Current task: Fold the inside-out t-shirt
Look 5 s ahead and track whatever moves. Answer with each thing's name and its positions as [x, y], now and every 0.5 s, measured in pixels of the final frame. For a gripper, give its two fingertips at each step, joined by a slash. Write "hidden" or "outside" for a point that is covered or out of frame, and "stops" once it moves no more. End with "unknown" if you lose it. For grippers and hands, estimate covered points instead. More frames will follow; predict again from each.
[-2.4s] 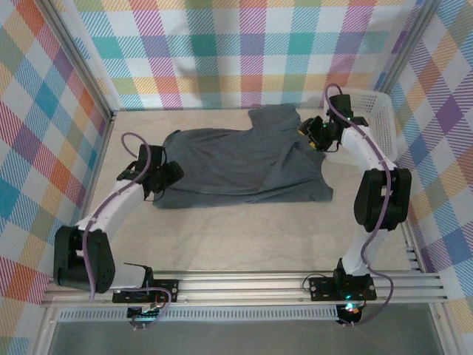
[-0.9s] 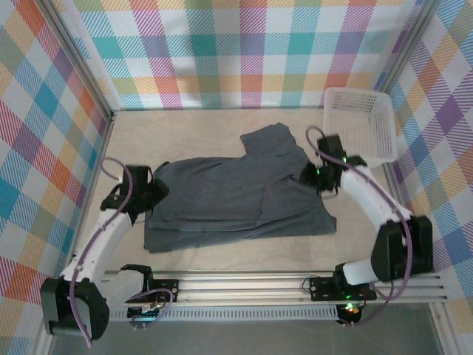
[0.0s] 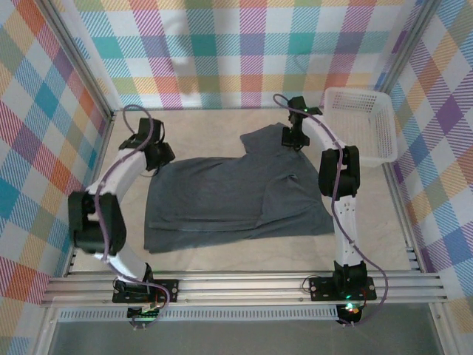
dark grey t-shirt: [241, 193] [241, 193] [242, 193] [242, 193] [241, 195] [241, 198] [241, 203] [241, 206] stops
robot's left gripper: [148, 160]/[160, 154] [155, 158]/[166, 155] [155, 164]/[162, 163] [150, 158]/[153, 158] [153, 160]/[153, 160] [143, 170]/[143, 170] [140, 178]/[141, 178] [139, 197]/[147, 191] [146, 178]/[156, 171] [147, 183]/[158, 176] [149, 184]/[161, 177]
robot's right gripper: [293, 143]/[293, 143] [293, 140]/[293, 140] [293, 143]/[293, 143] [297, 142]/[297, 142] [297, 144]/[297, 144] [306, 147]/[306, 147] [308, 154]/[308, 154] [307, 168]/[315, 171] [295, 142]/[308, 143] [297, 151]/[297, 151] [310, 194]/[318, 196]

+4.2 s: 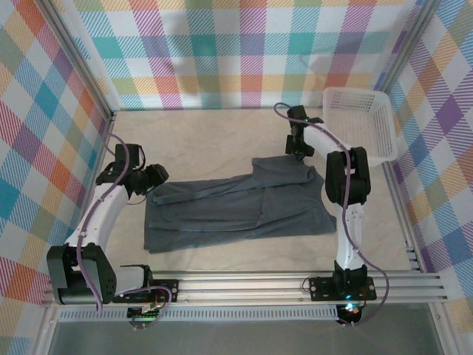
dark grey t-shirt: [241, 206] [240, 207] [238, 209] [238, 209] [238, 209] [238, 209] [236, 208] [223, 204] [211, 200] [202, 197] [213, 189]
robot's left gripper: [147, 182]/[158, 175] [147, 183]/[159, 176] [152, 184]/[165, 177] [173, 188]/[187, 182] [174, 190]/[188, 183] [187, 194]/[193, 192] [194, 185]/[194, 185] [206, 147]/[206, 147] [200, 129]/[201, 129] [173, 161]/[173, 161] [185, 148]/[185, 148]
robot's right gripper: [295, 149]/[307, 150] [297, 149]/[297, 149] [304, 199]/[322, 205] [274, 184]/[286, 187] [276, 184]/[276, 184] [286, 208]/[297, 212] [299, 190]/[299, 190] [290, 188]/[290, 188] [239, 218]/[240, 218] [254, 217]/[255, 216] [249, 221]/[252, 221]

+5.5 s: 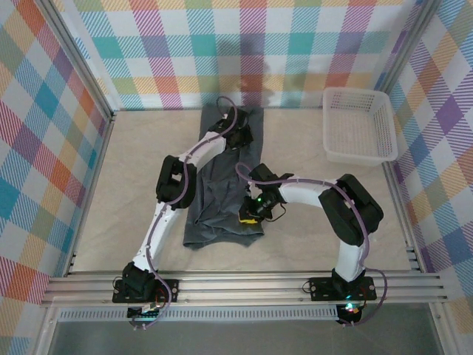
dark grey t-shirt: [227, 177] [227, 177] [227, 177] [228, 177] [229, 177] [234, 177] [237, 170] [236, 154] [236, 148] [238, 161] [247, 184]
robot's left gripper: [242, 135]/[243, 135] [176, 137]/[183, 132] [171, 197]/[183, 190] [183, 220]/[195, 212] [197, 213]/[198, 213] [206, 234]/[206, 234] [200, 166]/[201, 166] [197, 129]/[206, 121] [189, 164]/[199, 156] [206, 179]/[206, 179] [211, 210]/[223, 203]
robot's right gripper: [241, 219]/[245, 219] [258, 206]/[268, 209] [251, 212]/[251, 212] [254, 212]/[254, 212] [256, 212]/[256, 212] [273, 231]/[273, 231] [268, 163]/[268, 163] [255, 120]/[266, 124] [269, 160]/[282, 165] [269, 178]/[270, 178] [280, 204]/[289, 209]

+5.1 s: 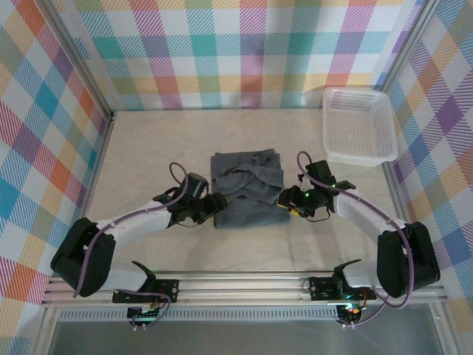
robot's left gripper: [208, 208]/[221, 201] [217, 194]/[225, 190] [205, 188]/[217, 183] [211, 192]/[216, 190] [214, 169]/[215, 169] [195, 152]/[206, 142] [208, 157]/[221, 151] [203, 157]/[217, 152] [207, 155]/[219, 151] [203, 156]/[219, 152] [217, 155]/[222, 153]
robot's right gripper: [280, 202]/[290, 207] [273, 190]/[277, 193] [273, 186]/[273, 186] [272, 184]/[272, 184] [271, 165]/[271, 165] [278, 139]/[288, 147] [276, 153]/[288, 161] [276, 152]/[288, 160] [276, 152]/[288, 160] [275, 150]/[288, 158] [266, 150]/[278, 157]

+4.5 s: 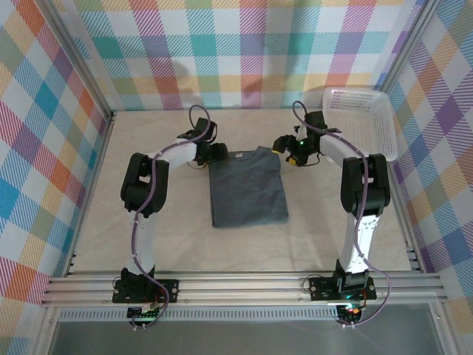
dark grey t-shirt: [248, 189] [248, 188] [248, 176] [248, 157] [247, 141] [242, 145] [245, 176] [242, 171] [218, 164] [193, 157] [175, 155]
robot's left gripper: [203, 156]/[219, 152] [217, 155]/[223, 153] [220, 154]/[221, 153] [213, 132]/[213, 131] [209, 86]/[209, 86] [213, 170]/[214, 169] [212, 171]/[213, 171] [212, 160]/[216, 160] [190, 149]/[206, 146] [154, 172]/[170, 165] [163, 172]/[176, 164]
robot's right gripper: [275, 150]/[288, 158] [266, 150]/[278, 157] [267, 154]/[268, 155] [267, 135]/[267, 136] [267, 81]/[267, 82] [269, 161]/[270, 162] [270, 167]/[271, 167] [266, 160]/[272, 162] [274, 160]/[285, 165] [217, 162]/[226, 166] [233, 143]/[246, 147]

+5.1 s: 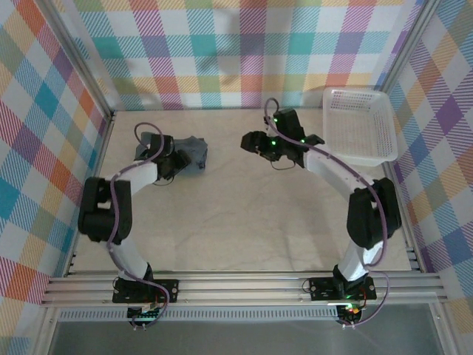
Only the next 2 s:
dark grey t-shirt: [171, 155] [169, 134] [153, 121] stops
robot's left gripper: [169, 167]/[181, 158] [173, 140]/[180, 134] [150, 129]/[159, 123] [147, 142]/[170, 132] [134, 186]/[161, 180]
robot's right gripper: [243, 144]/[256, 148] [260, 154]/[273, 160] [273, 149]/[287, 156] [316, 179]/[343, 183] [316, 173]/[340, 174]

